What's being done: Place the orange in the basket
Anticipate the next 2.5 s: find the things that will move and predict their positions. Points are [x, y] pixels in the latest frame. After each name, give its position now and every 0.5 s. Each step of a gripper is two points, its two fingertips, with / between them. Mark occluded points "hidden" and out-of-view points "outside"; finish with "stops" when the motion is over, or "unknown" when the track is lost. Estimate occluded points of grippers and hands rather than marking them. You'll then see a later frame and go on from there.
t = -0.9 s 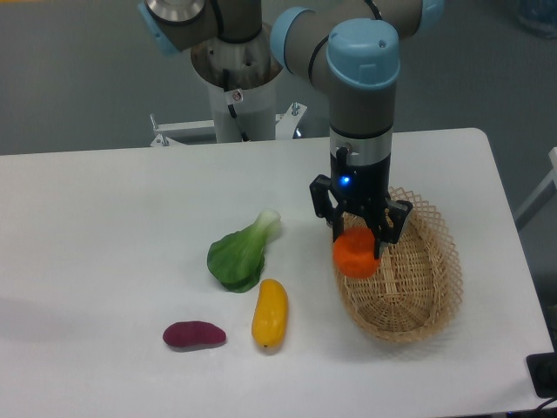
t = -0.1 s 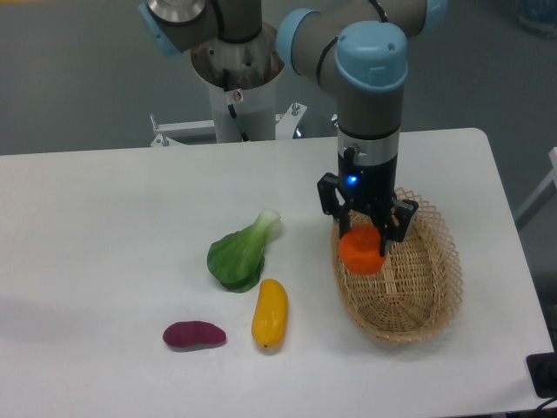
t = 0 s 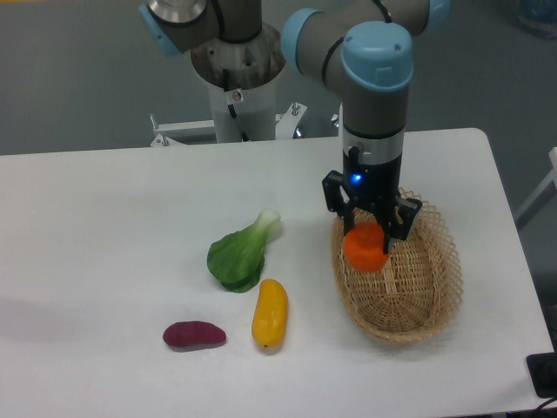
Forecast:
orange: [366, 246] [403, 238] [398, 255] [386, 255] [379, 255] [379, 256]
gripper: [382, 248]/[351, 235] [422, 237]/[393, 223] [415, 256]/[386, 246] [399, 255]/[371, 244] [396, 255]/[366, 242] [411, 255]/[366, 236]

